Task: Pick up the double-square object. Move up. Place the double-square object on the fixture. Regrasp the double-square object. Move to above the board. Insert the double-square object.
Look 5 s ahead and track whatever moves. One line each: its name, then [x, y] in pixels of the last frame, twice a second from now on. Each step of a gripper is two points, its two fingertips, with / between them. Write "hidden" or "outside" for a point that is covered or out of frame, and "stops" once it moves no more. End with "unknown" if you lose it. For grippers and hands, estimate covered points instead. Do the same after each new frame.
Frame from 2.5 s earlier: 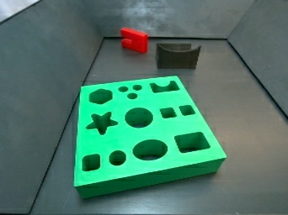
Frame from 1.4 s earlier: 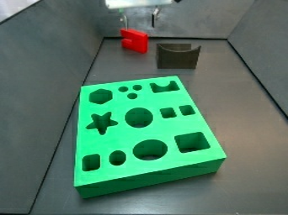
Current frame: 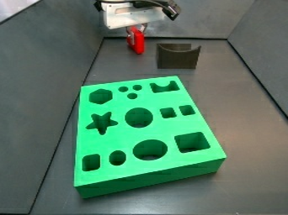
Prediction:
red double-square block: [136, 40] [137, 37] [138, 30] [138, 18] [138, 5] [143, 2] [161, 6] [178, 9] [186, 8] [182, 5] [182, 10]
gripper: [143, 42]/[133, 44] [144, 42]/[134, 44] [145, 31]/[135, 33] [145, 21]/[135, 23] [145, 4]/[134, 6] outside/[138, 1] [168, 8]/[154, 10] [187, 12]/[172, 14] [194, 9]/[180, 11] [191, 6]/[177, 7] [191, 6]/[177, 6]

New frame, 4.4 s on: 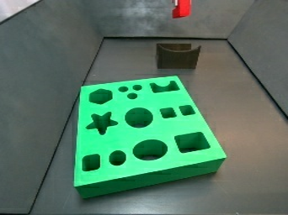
red double-square block: [182, 4] [182, 7] [180, 22] [179, 38] stops
gripper: [191, 5]/[177, 7] [191, 5]/[177, 6] [188, 24]/[175, 24] [186, 43]/[174, 43] [187, 43]/[175, 43] [196, 37]/[169, 36] [201, 12]/[171, 11] [207, 1]/outside [207, 3]/outside [205, 3]/outside [203, 1]/outside

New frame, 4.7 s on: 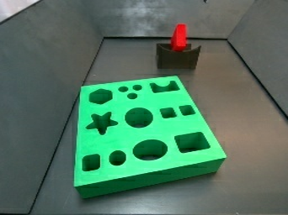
red double-square block: [179, 38] [179, 38] [179, 38] [179, 38] [179, 38] [179, 38] [179, 38] [179, 32] [179, 18] [178, 4] hidden
gripper: [205, 2]/outside outside outside outside [194, 18]/[165, 17] [191, 38]/[164, 38] [190, 47]/[165, 48] [184, 50]/[169, 51] [182, 34]/[170, 33] [184, 10]/[172, 10] outside

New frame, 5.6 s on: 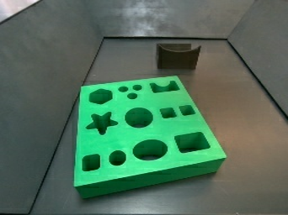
red double-square block: hidden hidden hidden hidden hidden hidden hidden [176, 4] [177, 14] [179, 26] [175, 42]
gripper: outside outside outside outside outside outside outside outside [177, 15]/[164, 7] [174, 39]/[162, 28] [170, 64]/[160, 53]

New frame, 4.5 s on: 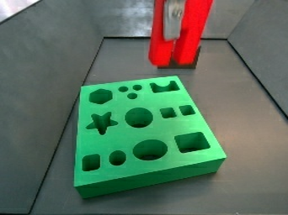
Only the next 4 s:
red double-square block: [179, 26] [175, 42] [171, 58] [170, 71] [174, 77] [178, 84] [179, 89] [184, 88] [175, 91]
gripper: [174, 39]/[162, 28] [170, 64]/[160, 53] [166, 77]/[157, 65] [165, 84]/[156, 72] [168, 87]/[160, 75] [174, 100]/[167, 87] [175, 104]/[169, 91] [180, 102]/[173, 90] [170, 105]/[164, 92]

